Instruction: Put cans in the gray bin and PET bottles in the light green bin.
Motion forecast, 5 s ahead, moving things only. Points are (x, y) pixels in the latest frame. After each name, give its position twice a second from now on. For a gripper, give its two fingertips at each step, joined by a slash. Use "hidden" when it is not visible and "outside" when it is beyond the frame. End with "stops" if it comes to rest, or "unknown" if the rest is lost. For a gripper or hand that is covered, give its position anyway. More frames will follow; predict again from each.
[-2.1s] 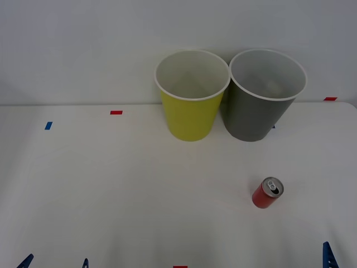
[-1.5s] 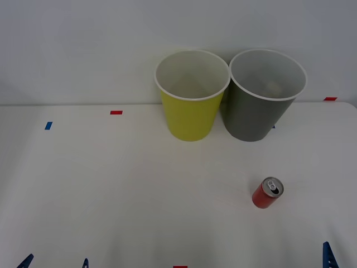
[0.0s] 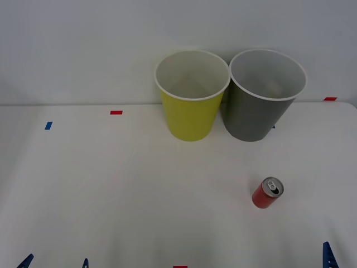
robot's right gripper: (329, 245)/outside (329, 245)/outside (325, 245)/outside (307, 262)/outside (279, 243)/(323, 235) (261, 219)/(301, 210) (252, 203)/(290, 195) (247, 191)/(283, 182) (247, 185)/(281, 177) (262, 183)/(266, 182) (263, 179)/(263, 179)

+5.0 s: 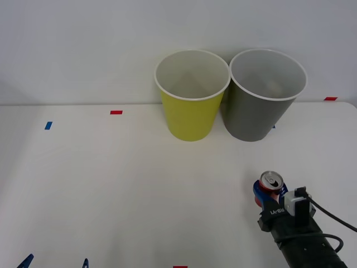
red soda can: (268, 190) (282, 167) (284, 137) (298, 93) (311, 49) (315, 18) (301, 15) (293, 20) (292, 20) hidden hidden
robot's right gripper: (263, 179)/(263, 179) (276, 155)/(277, 155) (278, 124)/(279, 124) (290, 100)/(291, 100) (302, 45)/(303, 45) outside outside (288, 5)/(289, 5) (284, 6)/(294, 5) (272, 2)/outside outside

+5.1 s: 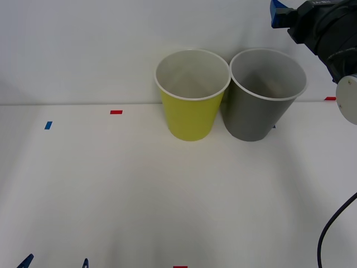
robot's right gripper: outside (284, 1)/outside (303, 47)/outside (307, 84)/outside (306, 132)/(354, 125) (310, 168)/outside (313, 196)/outside (316, 233)/outside (318, 248)/outside stops

